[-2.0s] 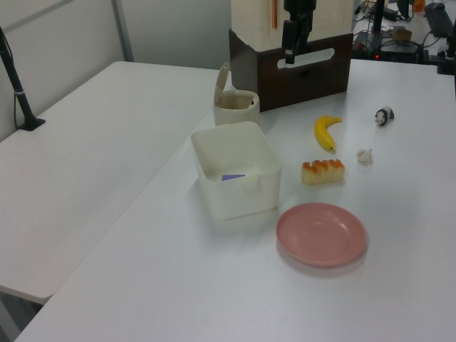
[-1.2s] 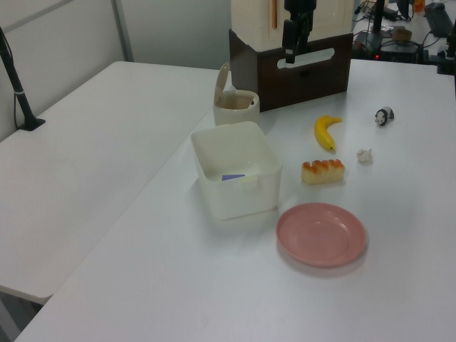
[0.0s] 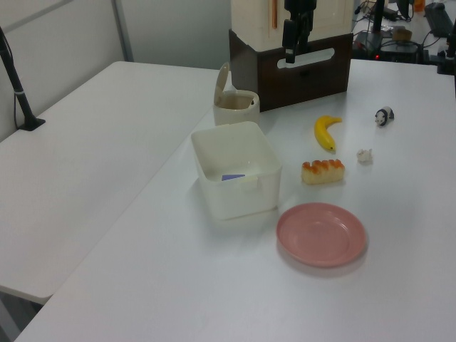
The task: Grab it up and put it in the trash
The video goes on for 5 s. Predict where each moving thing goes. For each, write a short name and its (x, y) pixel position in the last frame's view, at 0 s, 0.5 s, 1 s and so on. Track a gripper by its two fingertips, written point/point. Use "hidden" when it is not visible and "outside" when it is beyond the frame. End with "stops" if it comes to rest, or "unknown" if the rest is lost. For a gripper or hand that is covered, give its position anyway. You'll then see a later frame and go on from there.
gripper: (302, 52)/(291, 63) (302, 52)/(291, 62) (303, 51)/(291, 61) (311, 47)/(301, 58) (315, 43)/(306, 56) (325, 59)/(317, 74) (339, 89)/(334, 105) (344, 112)/(342, 130) (352, 128)/(352, 148) (358, 132)/(359, 152) (361, 139)/(365, 159)

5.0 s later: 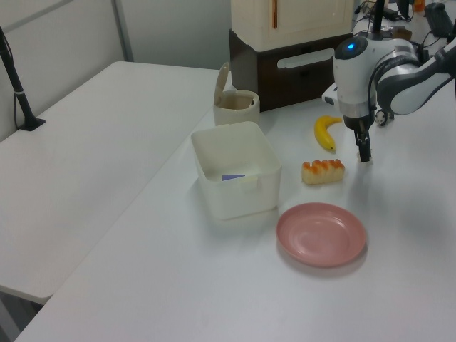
crumpled white paper: (365, 156) (365, 156) (364, 157) (356, 150) (331, 116) (298, 83) (271, 72) (252, 73) (242, 84) hidden hidden
gripper: (361, 139)/(365, 160) (360, 143)/(365, 163) (362, 150)/(365, 161) (361, 152)/(362, 155) (327, 118)/(327, 121) (299, 75)/(298, 77) (271, 75)/(269, 77) (252, 69)/(249, 70) (243, 83)/(240, 84) (243, 84)/(236, 88) (247, 82)/(234, 89)

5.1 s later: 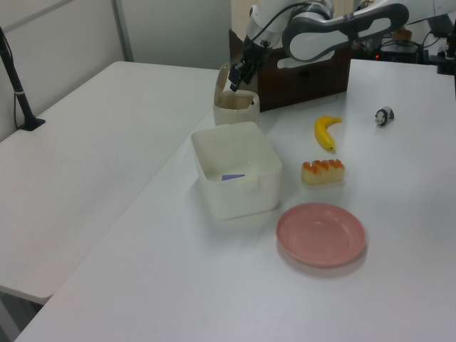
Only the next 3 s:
gripper: (247, 82)/(234, 89) (256, 69)/(244, 76) (297, 43)/(288, 49) (313, 46)/(304, 54) (324, 45)/(311, 57) stops

